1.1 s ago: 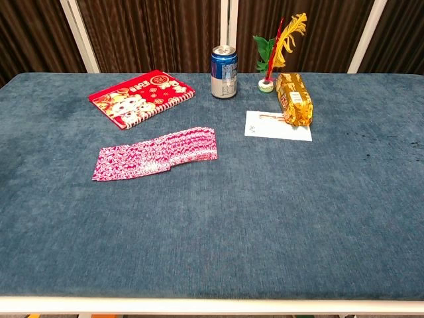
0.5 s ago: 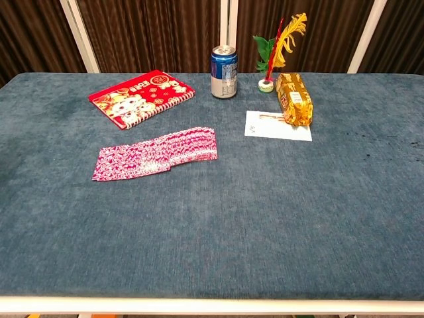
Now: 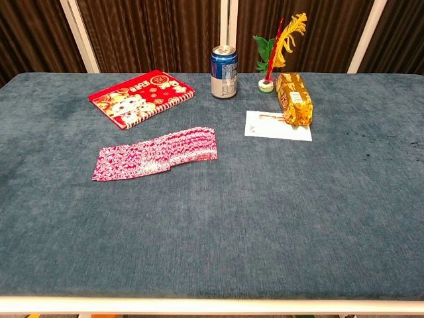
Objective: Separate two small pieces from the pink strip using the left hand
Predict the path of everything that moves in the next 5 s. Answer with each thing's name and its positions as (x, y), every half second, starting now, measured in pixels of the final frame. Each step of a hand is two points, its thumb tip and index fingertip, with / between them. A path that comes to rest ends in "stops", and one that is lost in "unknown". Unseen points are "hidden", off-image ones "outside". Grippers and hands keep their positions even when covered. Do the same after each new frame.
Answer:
pink patterned playing card: (110, 163) (110, 163) (110, 163) (110, 163) (108, 164) (92, 158) (68, 146) (58, 141) stops
pink patterned playing card: (113, 163) (113, 163) (113, 163) (113, 163) (113, 163) (113, 163) (113, 163) (113, 163) (113, 163) (112, 164) (101, 167)
left robot hand: outside outside (23, 174)/(66, 140) (67, 176)/(106, 147) (84, 179)/(120, 153) (68, 177)/(103, 151) (45, 163)/(78, 139) (53, 164)/(86, 142) (81, 178)/(117, 156) (77, 181)/(114, 158) (63, 186)/(101, 162)

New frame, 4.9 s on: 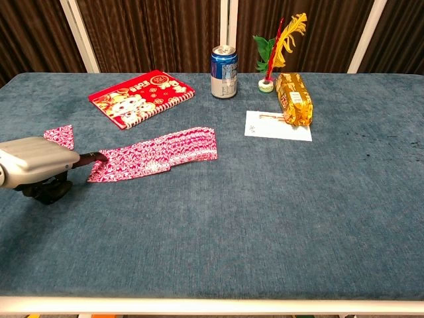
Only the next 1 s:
pink patterned playing card: (107, 165) (77, 176) (57, 184)
left robot hand: (71, 184)/(108, 160) (33, 195)/(74, 170) (3, 199)/(48, 171)

